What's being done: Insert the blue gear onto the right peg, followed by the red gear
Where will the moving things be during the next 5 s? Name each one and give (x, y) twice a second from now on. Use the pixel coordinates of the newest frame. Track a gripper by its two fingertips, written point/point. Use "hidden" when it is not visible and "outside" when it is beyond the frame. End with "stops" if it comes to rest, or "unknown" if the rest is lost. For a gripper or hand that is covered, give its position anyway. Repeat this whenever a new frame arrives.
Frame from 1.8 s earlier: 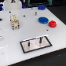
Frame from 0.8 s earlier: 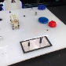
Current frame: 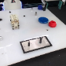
blue gear: (44, 20) (44, 20) (44, 20) (44, 20) (44, 20) (47, 18) (48, 15) (49, 16) (49, 19) (48, 26) (46, 31)
gripper: (46, 8)/(60, 6) (43, 16)/(57, 14) (39, 21)/(52, 19) (39, 21)/(52, 19) (40, 21)/(49, 19) (42, 19)/(50, 18) (44, 15)/(53, 14) (44, 15)/(54, 14) (42, 19)/(54, 17) (41, 26)/(54, 24) (38, 34)/(51, 32)

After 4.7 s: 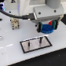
blue gear: (47, 29) (45, 32) (44, 34) (42, 37) (42, 37) (42, 37) (42, 37) (42, 37) (42, 38) (42, 38) (42, 40)
gripper: (40, 30)/(53, 28) (36, 36)/(50, 34) (34, 39)/(47, 37) (34, 39)/(47, 37) (34, 38)/(47, 36) (34, 38)/(47, 36) (35, 38)/(47, 36) (35, 38)/(48, 36) (35, 39)/(47, 37) (35, 39)/(47, 37) (34, 41)/(47, 39)

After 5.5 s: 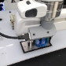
gripper: (34, 43)/(46, 41) (34, 44)/(46, 42) (33, 40)/(51, 37) (34, 31)/(52, 28) (38, 25)/(53, 22) (43, 20)/(57, 18) (49, 19)/(62, 17) (48, 21)/(61, 19) (45, 22)/(59, 21) (45, 25)/(58, 23) (47, 26)/(58, 24)

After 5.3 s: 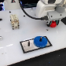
red gear: (53, 24) (53, 20) (54, 17) (52, 17) (51, 22) (49, 29) (46, 35) (44, 37) (44, 38) (44, 36) (44, 36)
gripper: (50, 25)/(56, 24) (52, 21)/(58, 20) (50, 17)/(58, 16) (47, 18)/(56, 17) (46, 23)/(55, 21) (44, 31)/(53, 30) (40, 37)/(50, 35) (38, 39)/(47, 38) (38, 39)/(47, 38) (38, 38)/(47, 37) (39, 37)/(48, 35)

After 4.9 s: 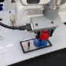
red gear: (45, 35) (44, 37) (43, 37) (44, 34) (43, 36) (43, 37) (43, 38) (43, 37) stops
gripper: (39, 37)/(48, 35) (38, 38)/(47, 37) (38, 39)/(46, 37) (38, 35)/(48, 34) (37, 37)/(46, 35) (37, 39)/(46, 37) (37, 39)/(46, 37) (37, 39)/(46, 38) (38, 38)/(47, 36) (38, 38)/(47, 37) (37, 38)/(46, 36)

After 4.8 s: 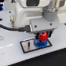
red gear: (43, 36) (43, 37) (42, 38) (43, 38) (43, 37) (43, 37) (44, 35) (43, 36) (43, 37) (43, 37) (42, 36)
gripper: (38, 37)/(47, 36) (36, 38)/(45, 37) (36, 39)/(45, 38) (37, 39)/(46, 37) (38, 38)/(47, 37) (38, 38)/(47, 36) (38, 37)/(47, 36) (38, 37)/(47, 36) (37, 39)/(46, 37) (37, 39)/(46, 37) (37, 37)/(46, 35)

